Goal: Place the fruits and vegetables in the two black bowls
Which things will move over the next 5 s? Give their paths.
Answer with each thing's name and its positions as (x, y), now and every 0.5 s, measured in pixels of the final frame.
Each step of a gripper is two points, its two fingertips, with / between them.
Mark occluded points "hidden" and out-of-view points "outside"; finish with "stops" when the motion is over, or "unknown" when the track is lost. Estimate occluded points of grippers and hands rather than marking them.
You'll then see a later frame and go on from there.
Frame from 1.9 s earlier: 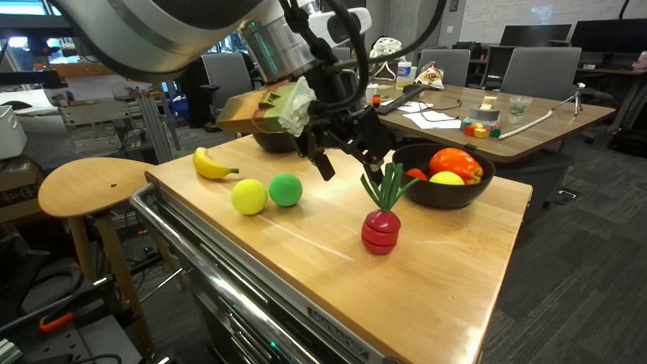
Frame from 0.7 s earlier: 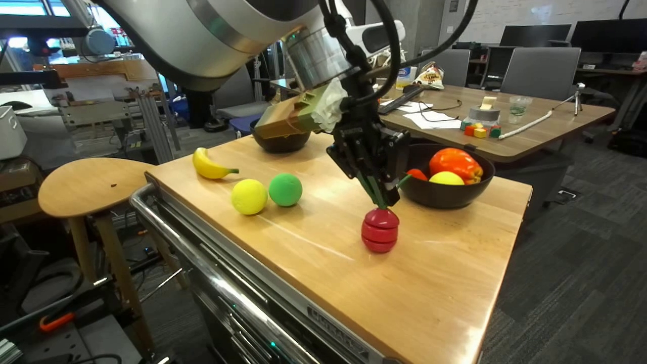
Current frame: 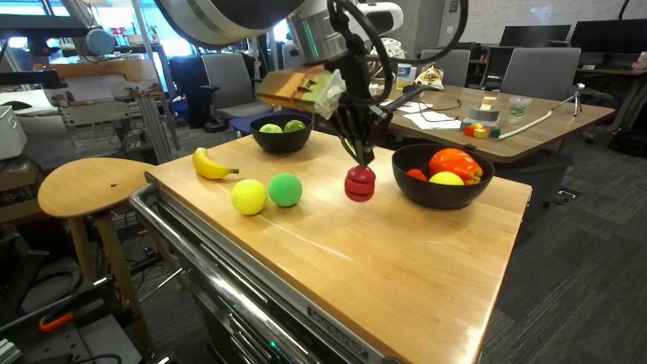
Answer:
red toy radish with green leaves: (359, 174) (316, 101) (288, 108) (281, 127) stops
gripper: (369, 163)/(366, 162) (322, 88)/(319, 88) (290, 97)/(288, 97) (303, 110)/(287, 111) (282, 100)/(244, 100) (272, 108)/(230, 104) (259, 114)/(216, 112) (234, 126)/(192, 130) (230, 142)/(188, 145) (233, 160)/(195, 167) (232, 169)/(213, 175)

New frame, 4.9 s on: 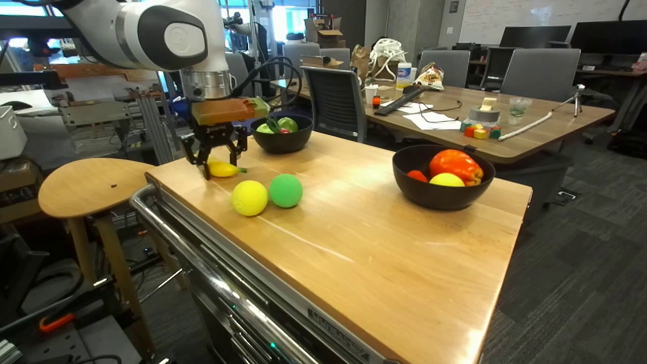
yellow banana: (219, 167) (226, 150) (224, 91) (267, 90) (290, 110) (290, 119) (289, 120) (289, 120) (289, 120) (289, 120) hidden
gripper: (233, 169)/(207, 177) (230, 156)/(216, 162) (229, 94)/(215, 100) (272, 94)/(260, 100) (292, 112)/(280, 118) (296, 111)/(272, 120) (298, 73)/(263, 80) (331, 80)/(286, 81) (329, 125)/(286, 118) (321, 166)/(282, 153) (310, 181)/(274, 164)

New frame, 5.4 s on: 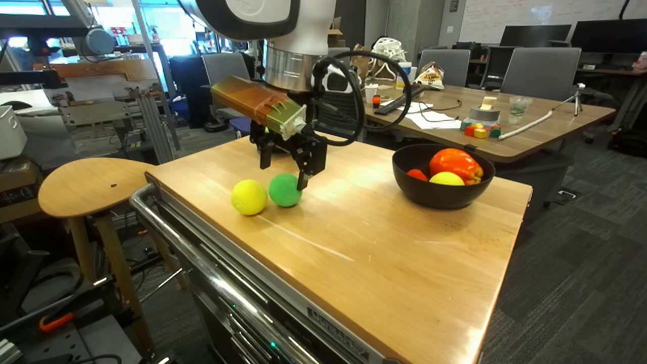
round green fruit: (285, 190) (281, 186) (326, 145) (375, 100) (402, 95) (409, 124) (417, 153) (421, 165) stops
gripper: (301, 189)/(266, 170) (293, 187)/(274, 176) (324, 122)/(306, 117) (389, 35)/(365, 37) (436, 105)/(411, 106) (459, 117)/(431, 120) (468, 98)/(414, 105) (401, 107)/(355, 111) (331, 137)/(288, 137) (293, 169)/(250, 167) (292, 176)/(249, 172)

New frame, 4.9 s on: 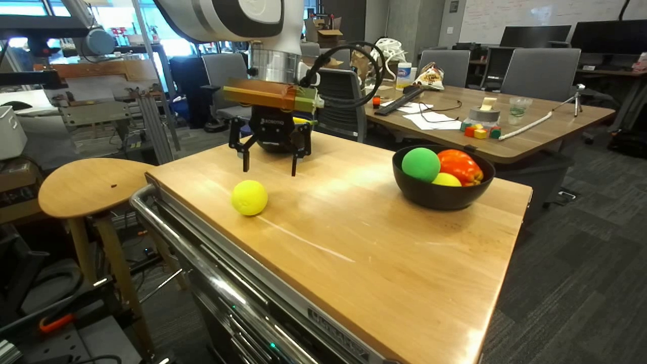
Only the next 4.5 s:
round yellow fruit: (249, 197) (249, 197) (249, 197) (249, 197) (253, 199) (275, 161) (351, 93) (421, 84) (430, 116) (441, 135)
gripper: (292, 175)/(249, 171) (288, 189)/(244, 183) (284, 197)/(240, 192) (286, 191)/(240, 190) (278, 199)/(243, 198) (277, 182)/(255, 182) (368, 71)/(343, 76) (431, 84)/(407, 90) (445, 123)/(423, 127) (461, 141)/(438, 145)

